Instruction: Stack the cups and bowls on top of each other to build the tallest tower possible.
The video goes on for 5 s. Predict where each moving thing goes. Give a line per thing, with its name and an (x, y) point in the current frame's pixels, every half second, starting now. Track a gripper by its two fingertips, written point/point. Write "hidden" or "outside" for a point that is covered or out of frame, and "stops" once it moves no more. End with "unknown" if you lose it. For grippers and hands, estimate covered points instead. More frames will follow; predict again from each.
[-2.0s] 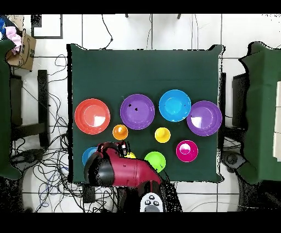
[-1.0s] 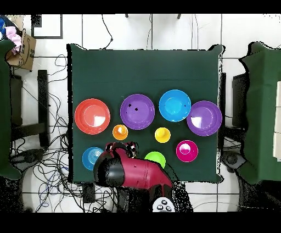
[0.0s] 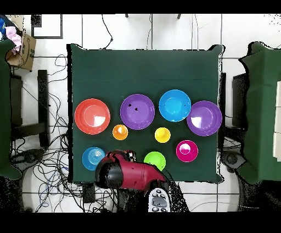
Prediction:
yellow cup: (129, 160) (129, 160) (130, 160) (130, 162) (132, 166) (135, 167) (135, 166) (133, 159) (130, 153) (129, 139) (129, 127)
gripper: (120, 151)/(129, 151) (122, 156)/(130, 156) (123, 158)/(131, 157) (122, 164)/(130, 164) (124, 167)/(128, 167) (128, 167)/(128, 167) (128, 165)/(128, 165) (126, 160)/(126, 160) (122, 154)/(122, 154) (121, 139)/(121, 139) (122, 126)/(122, 126)

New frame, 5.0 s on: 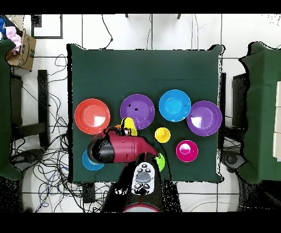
yellow cup: (129, 127) (131, 120) (135, 120) (139, 122) (142, 124) (143, 122) (144, 121) (144, 120) (145, 118) (145, 116) (146, 115)
gripper: (122, 127)/(122, 127) (123, 121)/(123, 121) (128, 120)/(128, 120) (133, 123)/(133, 123) (135, 125)/(135, 125) (137, 120)/(137, 120) (138, 119)/(138, 119) (138, 116)/(138, 116) (136, 116)/(141, 116) (135, 113)/(142, 113) (135, 114)/(143, 114)

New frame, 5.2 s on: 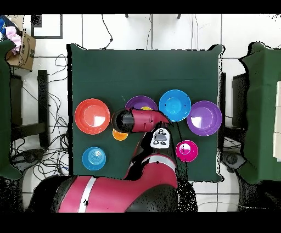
gripper: (135, 114)/(143, 114) (136, 116)/(143, 116) (136, 117)/(143, 118) (135, 118)/(144, 119) (135, 119)/(143, 119) (132, 122)/(141, 122) (129, 124)/(138, 125) (124, 130)/(133, 131) (122, 133)/(130, 135) (121, 133)/(129, 135) (120, 135)/(128, 136)

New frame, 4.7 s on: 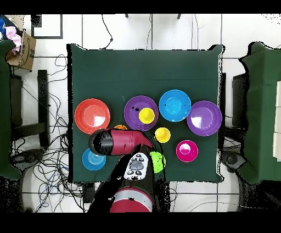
gripper: (120, 134)/(128, 135) (120, 135)/(128, 136) (120, 135)/(128, 136) (120, 134)/(128, 136) (119, 133)/(127, 134) (115, 131)/(124, 132) (113, 133)/(121, 135) (114, 135)/(122, 136) (113, 134)/(121, 135) (111, 134)/(119, 135) (111, 133)/(119, 135)

